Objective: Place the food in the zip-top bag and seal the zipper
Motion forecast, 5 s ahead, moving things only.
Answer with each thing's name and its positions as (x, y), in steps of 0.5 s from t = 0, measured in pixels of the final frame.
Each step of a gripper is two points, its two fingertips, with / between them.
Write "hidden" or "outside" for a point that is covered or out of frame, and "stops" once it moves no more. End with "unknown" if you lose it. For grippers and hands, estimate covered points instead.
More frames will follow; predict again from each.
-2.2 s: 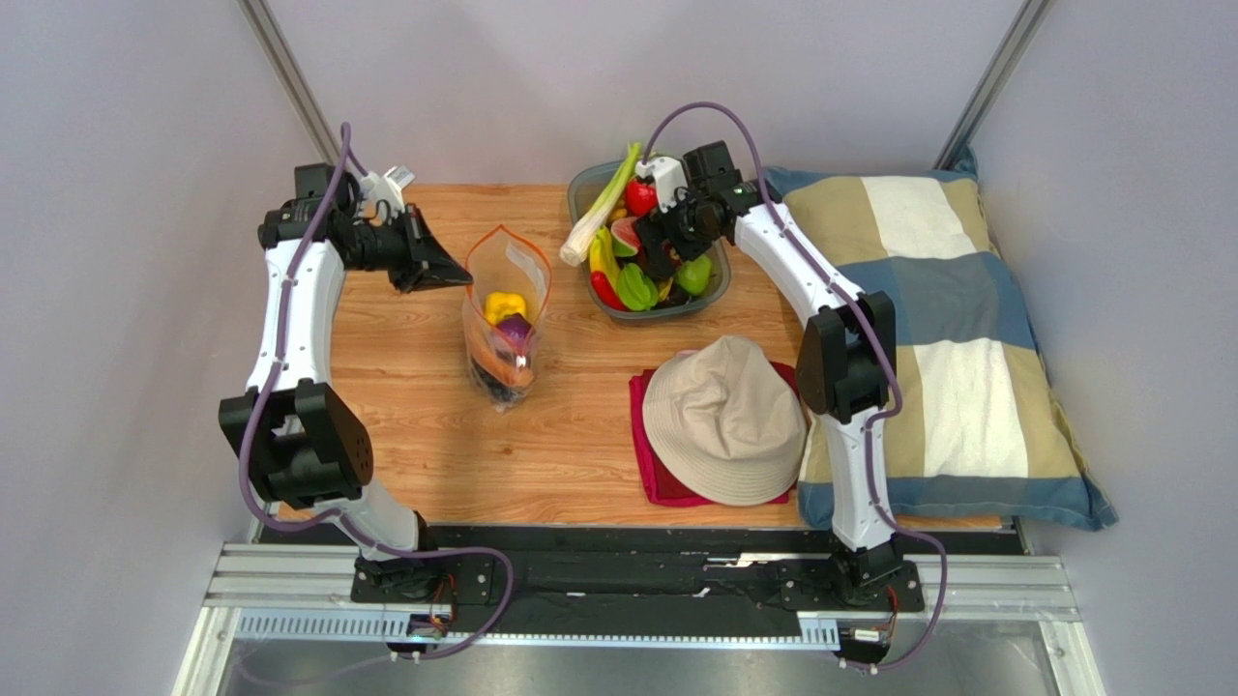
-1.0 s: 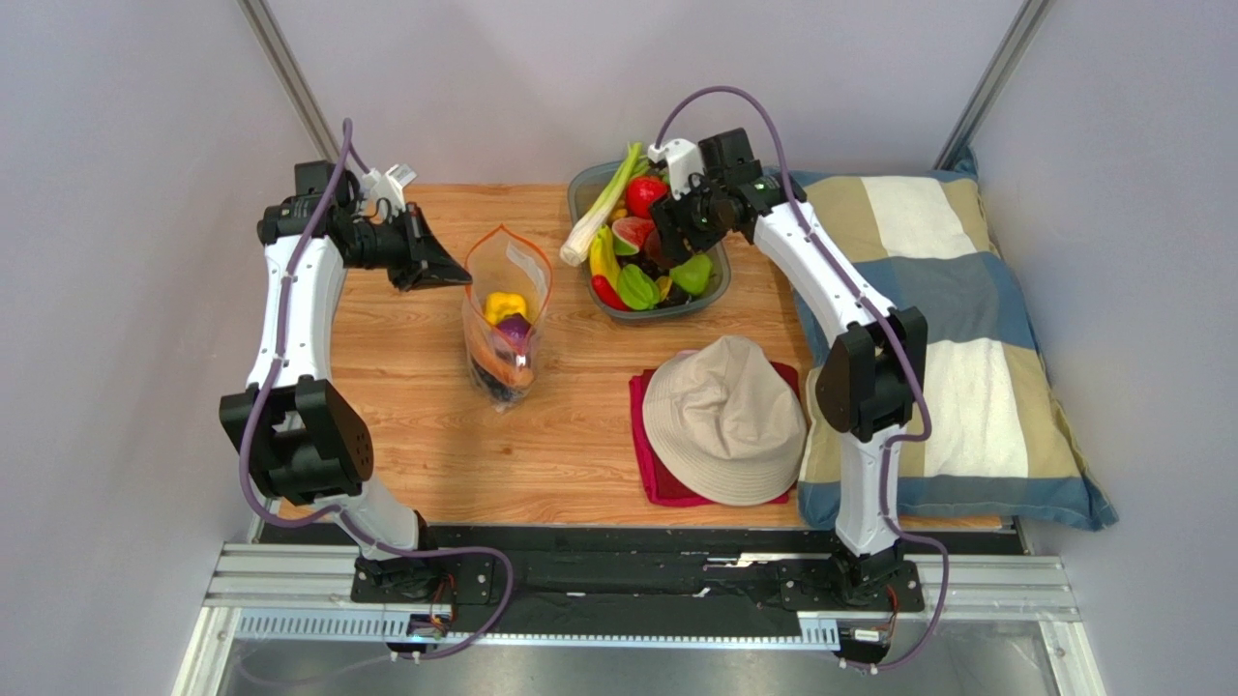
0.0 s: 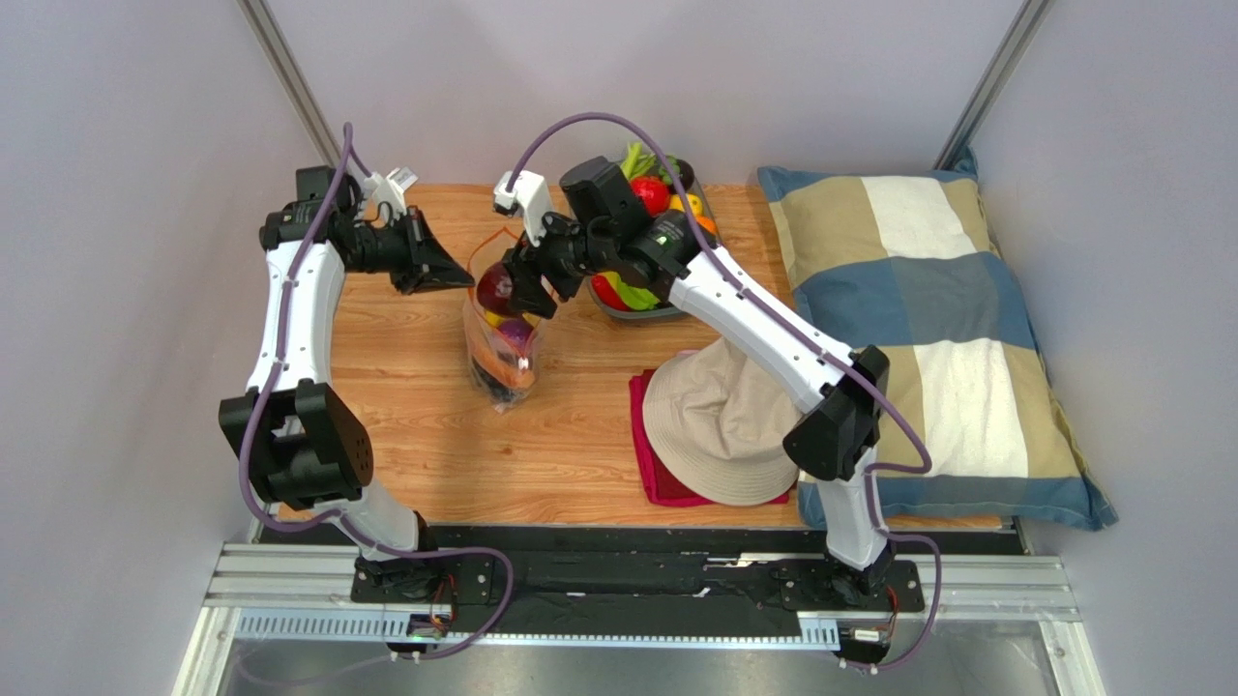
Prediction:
clear zip-top bag with orange zipper: (505, 319) (510, 324) (509, 323) (509, 320) (515, 312) (518, 306) (518, 305) (518, 303) (520, 302) (524, 302) (521, 317)
dark red round fruit: (499, 290) (524, 295) (520, 293) (518, 292) (525, 291) (526, 285) (525, 282) (526, 282) (529, 282) (530, 281) (527, 295)
robot's left gripper: (473, 280)/(473, 280) (475, 282)/(475, 282) (475, 283)/(475, 283) (479, 286)/(479, 286) (505, 266)/(513, 264) (423, 321)/(468, 347) (457, 377)/(490, 408) (482, 358)/(497, 373) (490, 357)/(502, 369) (502, 364)/(502, 364) (500, 373)/(500, 373)
robot's right gripper: (514, 303)/(531, 272) (509, 301)/(540, 261) (568, 287)/(598, 274) (553, 306)/(554, 306) (534, 312)/(534, 312) (532, 303)/(532, 303) (536, 302)/(536, 302) (536, 300)/(536, 300) (538, 300)/(538, 300) (540, 297)/(540, 297) (573, 299)/(589, 294)

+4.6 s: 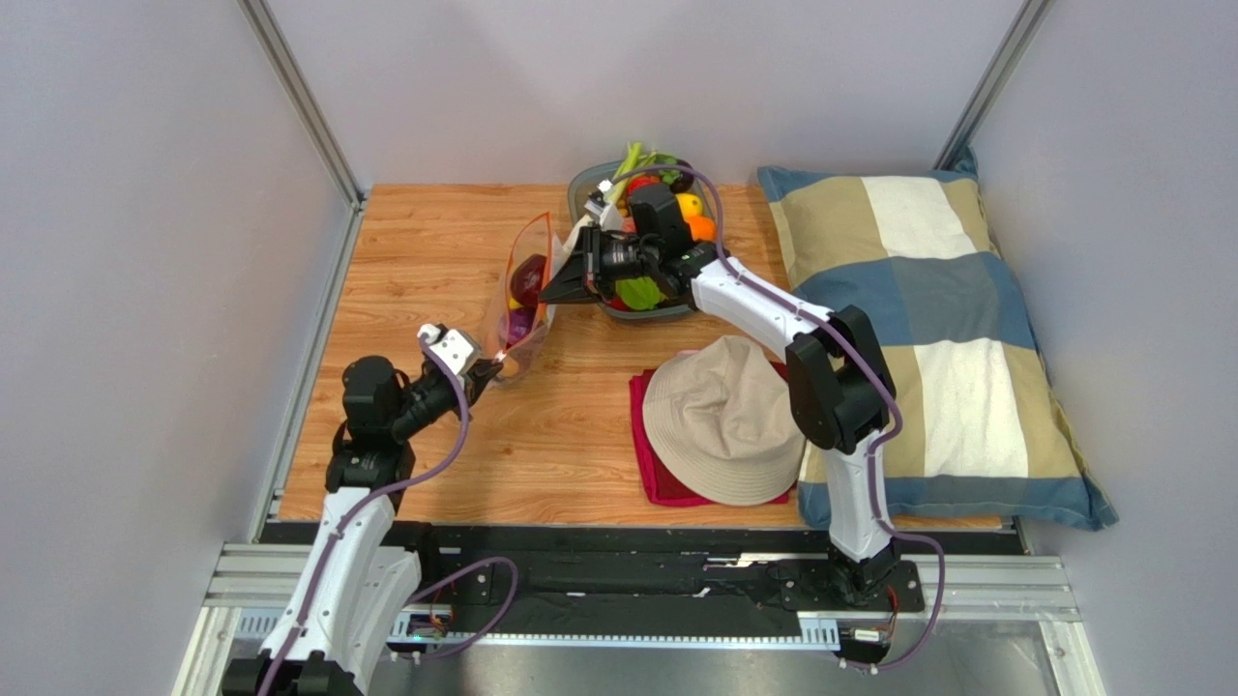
clear zip-top bag with orange zipper: (524, 302) (520, 319) (520, 324) (522, 328) (524, 332) (522, 333) (524, 335) (522, 338) (518, 355) stops
dark red round fruit: (530, 280) (526, 298) (526, 301) (529, 305) (532, 307) (532, 308) (533, 310) (534, 312) stops
robot's left gripper: (501, 364)/(501, 364) (501, 374)/(501, 374) (501, 377)/(501, 377) (502, 385)/(502, 385) (502, 388)/(502, 388) (501, 390)/(501, 390) (499, 392)/(499, 392) (498, 391)/(498, 391) (488, 377)/(488, 377) (457, 352)/(457, 352) (441, 349)/(441, 349)
robot's right gripper: (541, 297)/(541, 297) (576, 298)/(591, 289) (544, 358)/(532, 314) (514, 384)/(497, 350) (501, 396)/(486, 373) (499, 381)/(494, 374) (502, 378)/(500, 375) (519, 352)/(517, 349) (539, 317)/(537, 313) (565, 274)/(564, 270) (590, 261)/(589, 258)

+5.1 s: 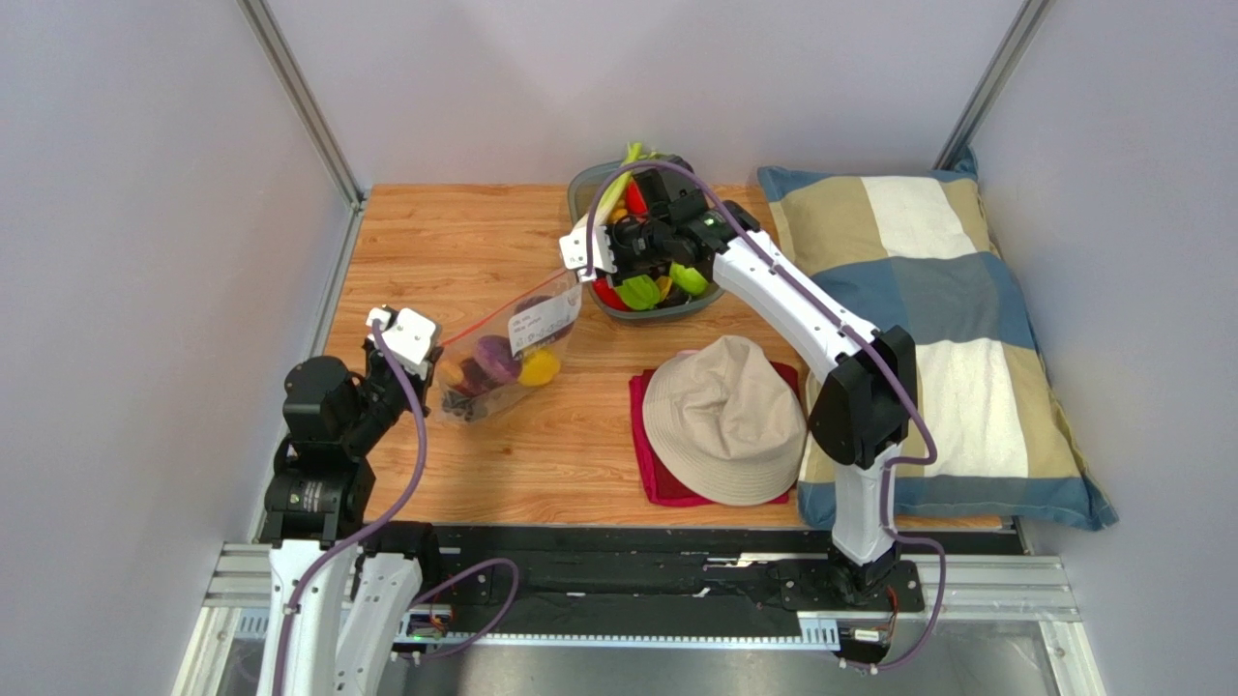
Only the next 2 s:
clear zip-top bag with orange zipper: (509, 350) (526, 369) (533, 355) (521, 342) (513, 337)
dark red round fruit: (536, 319) (555, 354) (550, 326) (532, 309) (528, 304)
robot's left gripper: (440, 345)/(440, 345) (441, 340)/(441, 340) (461, 330)/(461, 330) (417, 306)/(467, 316) (412, 275)/(465, 282)
robot's right gripper: (591, 264)/(590, 261) (595, 298)/(595, 297) (625, 318)/(625, 318) (622, 315)/(636, 278) (673, 231)/(711, 216)

